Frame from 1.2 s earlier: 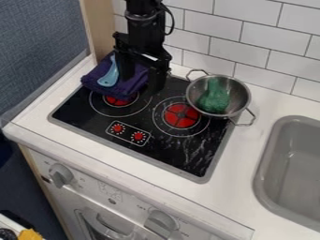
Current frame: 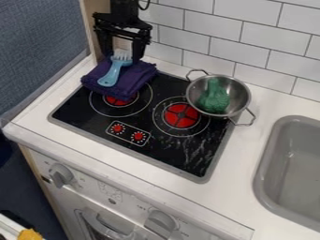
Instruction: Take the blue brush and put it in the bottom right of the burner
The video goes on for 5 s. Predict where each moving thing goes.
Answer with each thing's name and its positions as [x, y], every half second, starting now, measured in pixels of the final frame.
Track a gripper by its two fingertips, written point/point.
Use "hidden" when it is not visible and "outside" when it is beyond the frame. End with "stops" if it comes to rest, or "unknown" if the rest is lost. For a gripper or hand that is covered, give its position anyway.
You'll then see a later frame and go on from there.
blue brush: [115, 69] [115, 69] [115, 69] [115, 68] [114, 67] [114, 67] [115, 67] [117, 66] [118, 65] [118, 65] [117, 57]
black robot gripper: [107, 57]/[137, 61] [94, 52]/[124, 59] [95, 56]/[125, 64] [96, 60]/[126, 68] [100, 62]/[130, 69] [102, 65]/[132, 72] [105, 67]/[129, 73] [109, 68]/[124, 73] [108, 69]/[125, 75] [103, 70]/[130, 77] [108, 63]/[126, 69]

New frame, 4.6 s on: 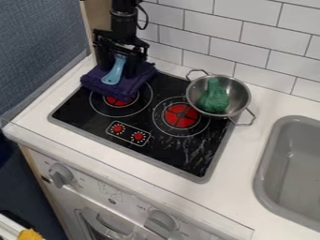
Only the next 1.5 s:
blue brush: [118, 65] [116, 55] [145, 103] [163, 138]
black robot gripper: [104, 70]/[130, 77] [109, 61]/[125, 67] [137, 108]/[152, 116] [152, 141]/[179, 153]

